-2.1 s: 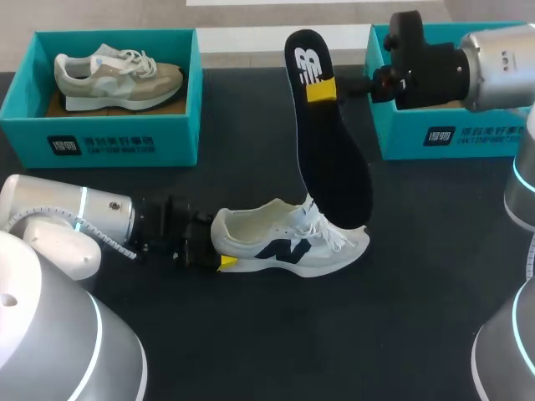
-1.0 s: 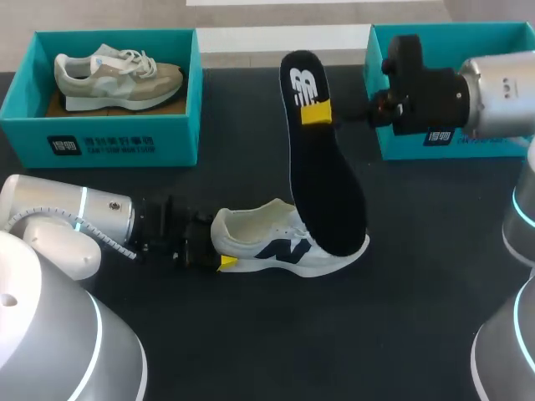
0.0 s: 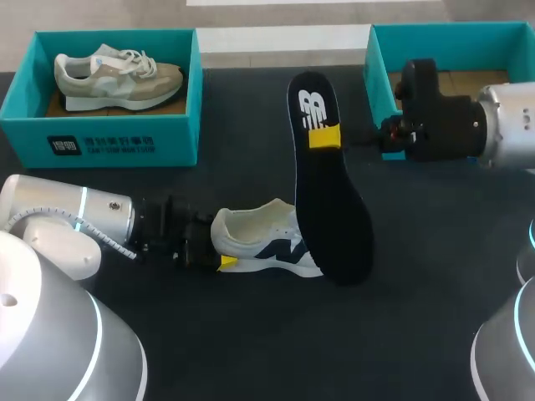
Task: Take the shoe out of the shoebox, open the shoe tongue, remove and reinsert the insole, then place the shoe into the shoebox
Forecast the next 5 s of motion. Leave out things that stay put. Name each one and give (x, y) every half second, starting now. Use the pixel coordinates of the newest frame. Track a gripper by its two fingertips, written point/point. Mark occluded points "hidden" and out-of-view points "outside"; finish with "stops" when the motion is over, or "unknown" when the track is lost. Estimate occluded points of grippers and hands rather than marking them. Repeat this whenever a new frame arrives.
robot's left gripper: (233, 233)/(235, 263) (233, 233)/(235, 263) (233, 233)/(235, 263) (233, 232)/(235, 266) (224, 227)/(227, 263) (223, 223)/(226, 259) (218, 219)/(222, 254) (216, 210)/(220, 247) (215, 203)/(220, 239) (219, 200)/(223, 239) (223, 198)/(226, 237)

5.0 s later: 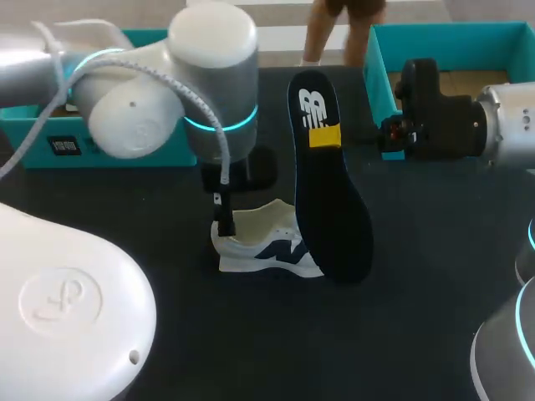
white sneaker with black logo: (288, 240) (288, 240) (288, 240) (288, 240) (288, 240) (288, 240) (289, 241) (288, 241) (275, 236) (263, 232) (262, 235)
robot's left gripper: (223, 198)/(226, 237) (226, 198)/(229, 237) (229, 195)/(233, 234) (243, 178)/(248, 216) (267, 194)/(270, 216) (274, 211)/(276, 227) (277, 218)/(278, 230) (282, 229)/(282, 230) (264, 218)/(262, 219) (259, 216)/(257, 216) (264, 219)/(262, 219)

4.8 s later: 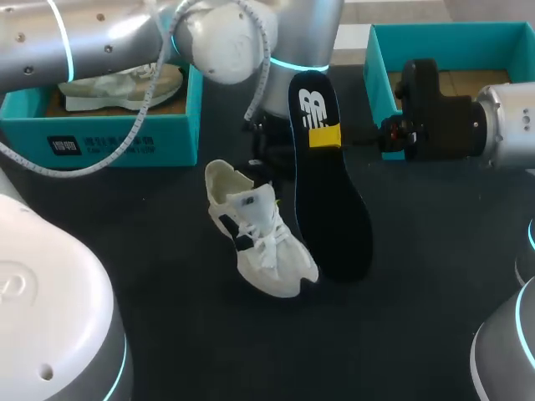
white sneaker with black logo: (260, 231) (265, 240) (276, 248) (276, 252) stops
black and blue insole: (329, 181) (329, 181) (329, 181) (329, 181) (329, 181) (330, 179) (338, 171) (366, 147) (382, 134) (382, 133) (382, 110)
robot's left gripper: (262, 216)/(260, 216) (273, 228)/(271, 228) (285, 236)/(284, 236) (295, 245)/(285, 242) (320, 219)/(278, 218) (331, 174)/(285, 183) (327, 133)/(281, 149) (307, 101)/(265, 125) (288, 91)/(254, 121) (284, 92)/(256, 125) (275, 83)/(263, 122)
robot's right gripper: (309, 143)/(309, 143) (309, 143)/(309, 143) (309, 143)/(309, 143) (309, 143)/(309, 143) (309, 143)/(309, 143) (309, 143)/(309, 143) (318, 133)/(318, 134) (361, 100)/(361, 101) (371, 88)/(371, 89) (370, 88)/(370, 89) (377, 64)/(377, 65)

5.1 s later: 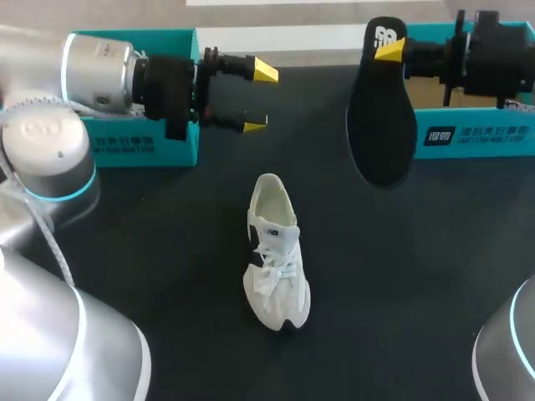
black and blue insole: (382, 104) (357, 108) (335, 114) (322, 121) (313, 117) (303, 115) (291, 112) (279, 109) stops
robot's left gripper: (276, 84)/(267, 123) (290, 87)/(288, 128) (294, 85)/(296, 126) (303, 93)/(305, 128) (308, 106)/(309, 123) (314, 117)/(314, 120) (301, 111)/(301, 114) (285, 110)/(285, 113) stops
robot's right gripper: (375, 60)/(375, 62) (351, 64)/(351, 65) (341, 85)/(341, 86) (319, 80)/(319, 82) (308, 78)/(308, 80) (301, 81)/(301, 82) (307, 73)/(306, 100) (329, 70)/(328, 115) (330, 71)/(329, 116) (377, 76)/(373, 119) (393, 74)/(389, 116)

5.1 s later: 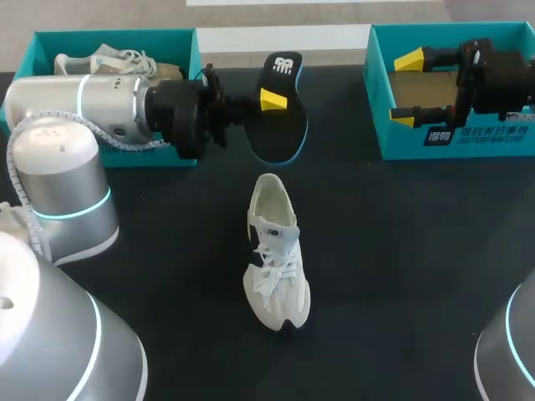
black and blue insole: (277, 109) (274, 118) (271, 107) (267, 100) (270, 102) (279, 113) (280, 121) (283, 130) (289, 138) (295, 147) (298, 148)
robot's left gripper: (285, 109)/(286, 112) (284, 116)/(284, 120) (278, 109)/(277, 113) (275, 105)/(275, 108) (278, 105)/(277, 107) (287, 112)/(286, 112) (288, 113)/(288, 112) (286, 117)/(286, 115) (297, 131)/(297, 129) (302, 131)/(302, 129) (306, 129)/(306, 126)
robot's right gripper: (393, 73)/(389, 116) (393, 74)/(389, 116) (393, 74)/(389, 116) (393, 74)/(389, 116) (393, 74)/(389, 116) (393, 74)/(389, 116) (393, 74)/(389, 116) (393, 74)/(389, 116) (380, 79)/(390, 115) (373, 81)/(397, 114) (344, 88)/(382, 110)

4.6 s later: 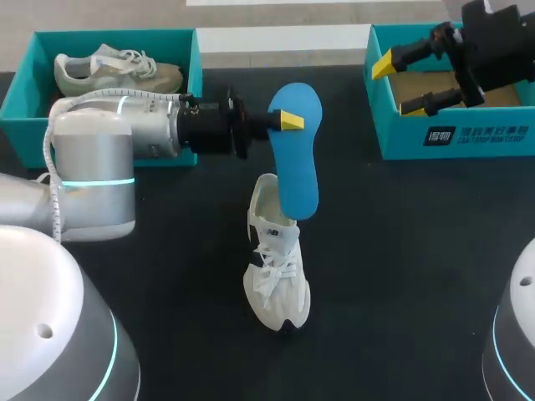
robot's right gripper: (372, 81)/(397, 113) (335, 92)/(376, 113) (299, 94)/(349, 105) (273, 98)/(327, 100) (274, 99)/(330, 98) (276, 100)/(331, 100) (276, 100)/(331, 100) (276, 88)/(331, 93) (325, 66)/(375, 82) (339, 64)/(382, 87) (362, 49)/(392, 81)

